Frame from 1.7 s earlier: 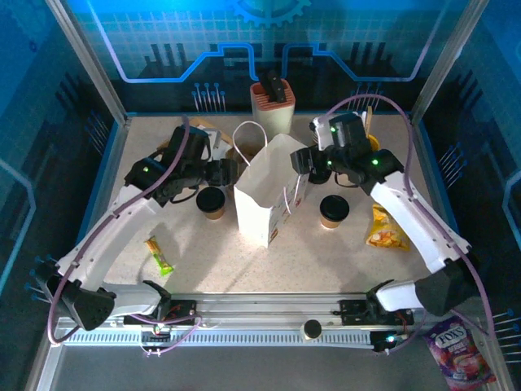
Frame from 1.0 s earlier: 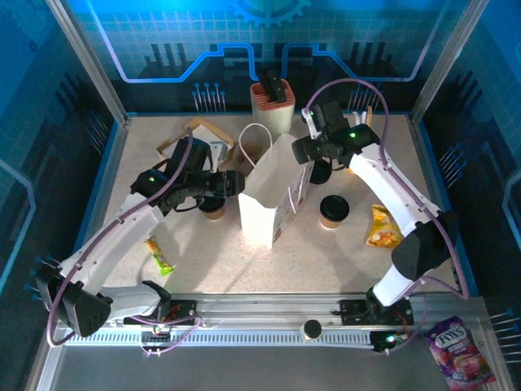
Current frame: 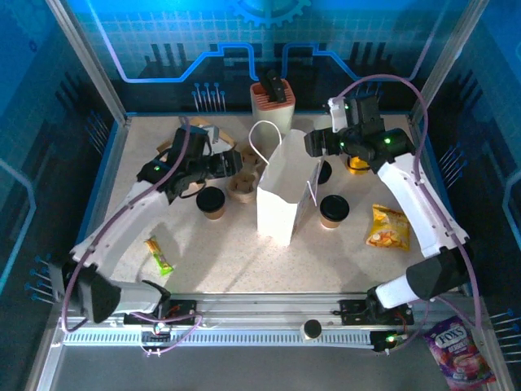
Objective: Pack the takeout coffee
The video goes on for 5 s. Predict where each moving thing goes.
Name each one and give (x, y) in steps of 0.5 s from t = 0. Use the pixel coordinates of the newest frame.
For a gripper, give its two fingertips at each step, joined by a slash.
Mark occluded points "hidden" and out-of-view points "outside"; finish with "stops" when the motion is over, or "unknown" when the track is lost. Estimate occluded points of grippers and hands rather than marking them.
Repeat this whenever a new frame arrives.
brown pulp cup carrier: (247, 169) (247, 169) (247, 169) (247, 169) (247, 169) (247, 169) (247, 169) (246, 167) (242, 155) (227, 144) (221, 141)
robot's left gripper: (218, 163)/(238, 161) (232, 162)/(248, 161) (238, 165)/(252, 166) (239, 166)/(252, 167) (239, 168)/(252, 169) (240, 168)/(251, 169) (241, 168)/(250, 169) (241, 166)/(250, 167) (239, 155)/(248, 155) (219, 142)/(228, 142) (202, 137)/(212, 137)
robot's right gripper: (310, 141)/(337, 135) (320, 147)/(348, 142) (319, 152)/(347, 147) (318, 153)/(345, 148) (318, 153)/(345, 148) (318, 154)/(345, 149) (318, 154)/(345, 149) (318, 155)/(345, 150) (318, 155)/(344, 150) (318, 150)/(346, 145) (306, 142)/(329, 137)

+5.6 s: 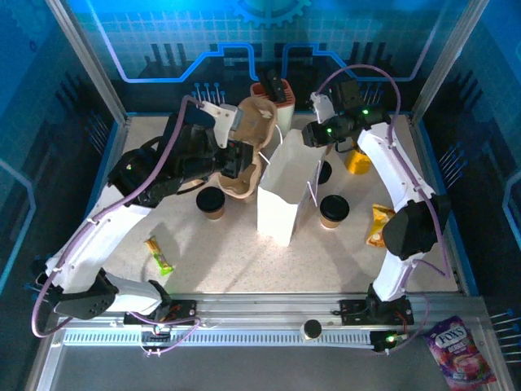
white paper bag: (288, 187) (282, 191) (280, 194) stops
brown pulp cup carrier: (248, 147) (260, 149) (279, 157) (285, 159) (288, 161) (284, 162) (282, 168) (281, 170) stops
robot's left gripper: (241, 147)/(250, 150) (253, 149)/(262, 152) (273, 156)/(282, 160) (281, 159)/(290, 163) (282, 160)/(290, 163) (278, 162)/(287, 166) (277, 167)/(285, 171) (276, 171)/(284, 175) stops
robot's right gripper: (305, 139)/(311, 137) (298, 147)/(302, 146) (298, 153)/(306, 151) (303, 151)/(310, 150) (306, 152)/(308, 152) (306, 153)/(308, 153) (306, 153)/(308, 153) (305, 153)/(309, 153) (306, 152)/(311, 152) (308, 152)/(315, 151) (312, 150)/(314, 150)

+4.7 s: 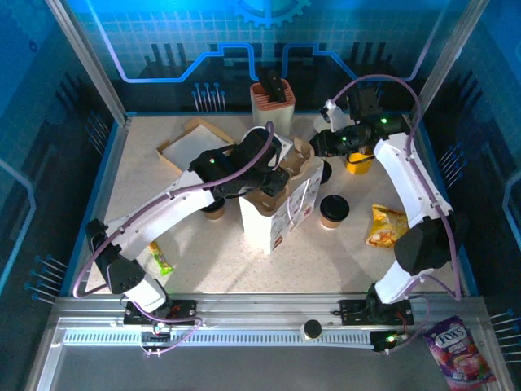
brown pulp cup carrier: (281, 173) (281, 174) (280, 180) (279, 184) (278, 188) (277, 191) (274, 196) (272, 200) (272, 205) (273, 210) (273, 213)
robot's left gripper: (275, 174)/(283, 178) (274, 174)/(282, 179) (274, 181)/(281, 186) (274, 185)/(282, 189) (273, 188)/(280, 193) (273, 193)/(280, 199) (271, 199)/(278, 205) (270, 201)/(278, 208) (268, 212)/(275, 218) (267, 217)/(275, 224) (266, 221)/(277, 230)
robot's right gripper: (311, 150)/(316, 149) (312, 150)/(313, 150) (312, 150)/(312, 150) (312, 152)/(313, 152) (309, 156)/(310, 156) (308, 158)/(309, 158) (308, 158)/(311, 157) (309, 158)/(314, 157) (311, 160)/(316, 159) stops

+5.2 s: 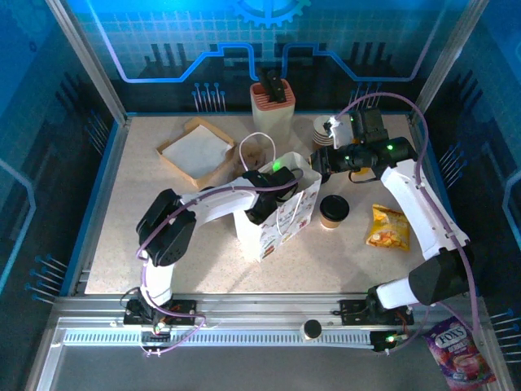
robot's left gripper: (266, 219)/(279, 229) (267, 204)/(283, 216) (272, 188)/(289, 199) (278, 158)/(297, 170) (214, 129)/(241, 138) (184, 178)/(213, 178) (193, 194)/(221, 199) (197, 196)/(221, 201) stops
robot's right gripper: (311, 162)/(319, 161) (311, 162)/(319, 161) (310, 162)/(320, 161) (312, 154)/(325, 152) (309, 149)/(328, 145) (309, 145)/(330, 138) (307, 145)/(328, 139) stops

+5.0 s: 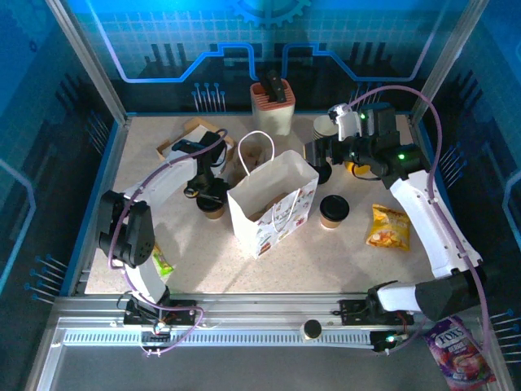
white paper bag: (272, 202) (272, 202) (272, 202) (272, 202) (272, 202) (272, 202) (270, 203) (266, 206) stops
brown coffee cup with black lid: (211, 203) (211, 203) (210, 204) (204, 199) (190, 185) (204, 170) (231, 177) (240, 186) (247, 194) (247, 197) (248, 199)
robot's left gripper: (200, 195)/(220, 200) (201, 195)/(219, 200) (200, 197)/(218, 201) (198, 195)/(216, 199) (176, 184)/(196, 186) (175, 162)/(198, 168) (228, 175)/(247, 189) (232, 178)/(251, 193) (233, 184)/(250, 200) (236, 184)/(253, 200) (239, 186)/(255, 203)
robot's right gripper: (306, 148)/(327, 141) (306, 148)/(327, 141) (306, 148)/(328, 141) (307, 147)/(329, 140) (305, 150)/(324, 144) (298, 166)/(308, 162) (300, 165)/(305, 163) (295, 170)/(301, 167) (295, 171)/(301, 168) (296, 170)/(299, 169) (296, 170)/(297, 170)

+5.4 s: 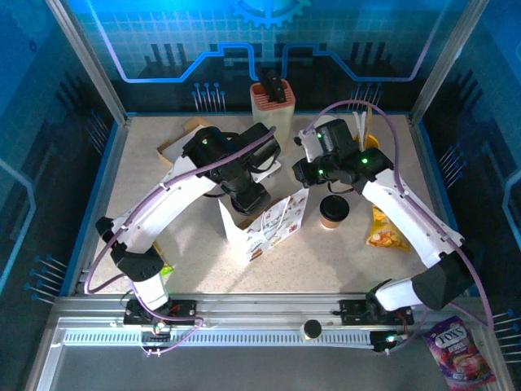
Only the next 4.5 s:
brown coffee cup with black lid: (248, 201) (248, 204) (247, 210) (247, 211) (247, 212) (247, 213) (247, 216) (247, 220) stops
robot's left gripper: (241, 188)/(257, 204) (241, 189)/(256, 206) (240, 194)/(255, 210) (241, 196)/(256, 212) (241, 198)/(256, 213) (242, 201)/(256, 216) (241, 203)/(255, 218) (242, 208)/(256, 222) stops

